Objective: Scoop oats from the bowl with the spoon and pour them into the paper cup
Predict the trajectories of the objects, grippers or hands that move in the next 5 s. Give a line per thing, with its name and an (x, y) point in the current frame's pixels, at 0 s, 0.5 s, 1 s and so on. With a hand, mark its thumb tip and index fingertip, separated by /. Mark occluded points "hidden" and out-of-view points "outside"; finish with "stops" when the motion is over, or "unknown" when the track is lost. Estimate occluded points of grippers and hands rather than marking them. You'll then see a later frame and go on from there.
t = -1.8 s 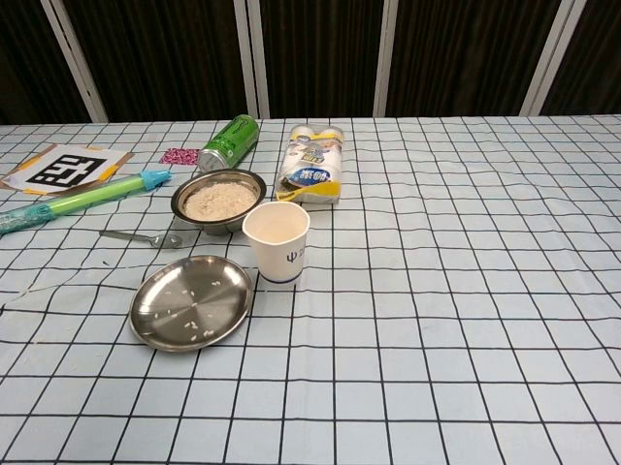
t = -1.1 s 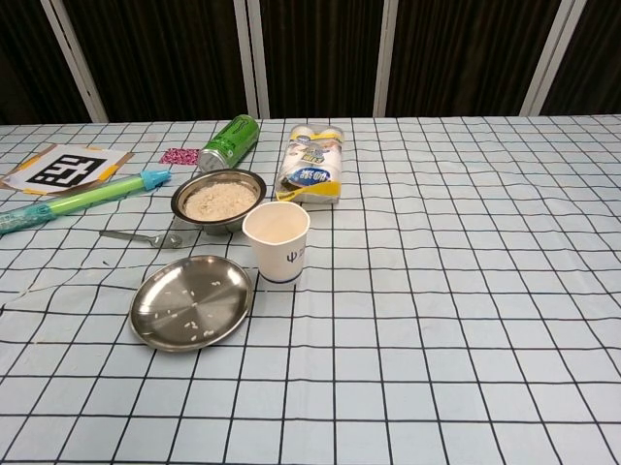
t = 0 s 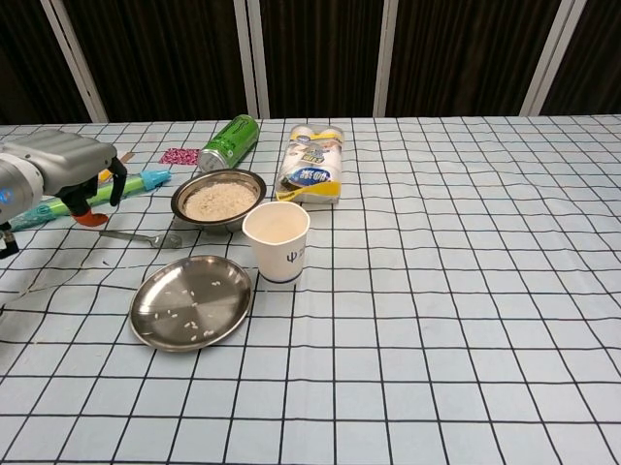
clear plastic spoon: (146, 238) (146, 238) (146, 238) (146, 239) (139, 227) (125, 196) (134, 156) (172, 154) (196, 161) (207, 169) (211, 179)
five-fingered robot hand: (107, 219)/(114, 204) (117, 233)/(123, 221) (116, 241)/(121, 228) (118, 242)/(122, 233) (111, 231)/(115, 223) (97, 199)/(101, 190) (104, 152)/(109, 144) (146, 139)/(152, 133) (176, 138)/(183, 133) (192, 144)/(200, 139) (199, 156)/(208, 150)

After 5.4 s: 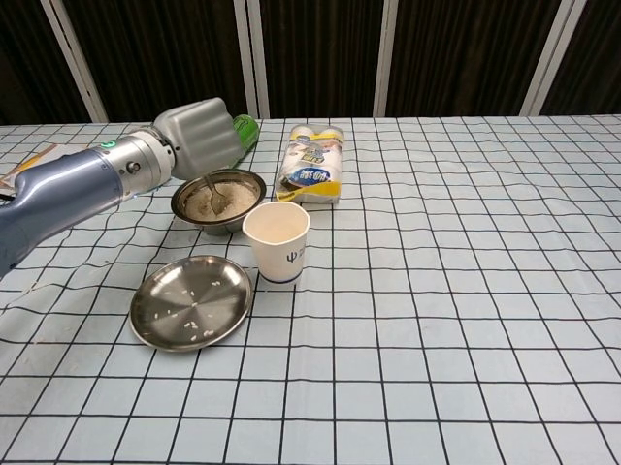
clear plastic spoon: (213, 188) (191, 194) (184, 193) (187, 191) (177, 184) (174, 169) (205, 163) (239, 172) (258, 188) (265, 186) (274, 179)
five-fingered robot hand: (200, 167)/(208, 161) (172, 183)/(179, 175) (162, 183)/(168, 175) (157, 181)/(163, 173) (144, 177)/(148, 169) (141, 163)/(145, 155) (173, 156)/(177, 147) (207, 161)/(211, 152) (226, 170)/(231, 163) (239, 161)/(247, 154) (258, 151)/(269, 145)

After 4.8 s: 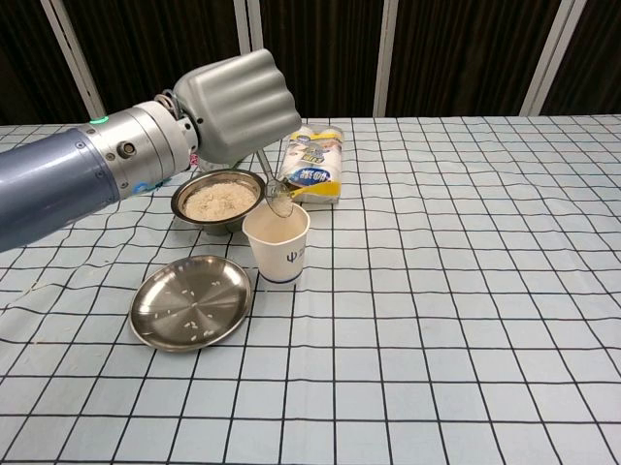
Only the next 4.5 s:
clear plastic spoon: (271, 179) (279, 179) (273, 179) (277, 170) (269, 158) (219, 161) (146, 210) (139, 259) (163, 280) (167, 280)
five-fingered robot hand: (250, 152)/(260, 145) (271, 148)/(281, 143) (267, 149)/(279, 145) (272, 140)/(283, 135) (259, 123)/(270, 118) (195, 137)/(204, 130) (113, 204)/(119, 195) (106, 255)/(111, 245) (126, 274)/(134, 254) (126, 270)/(140, 235)

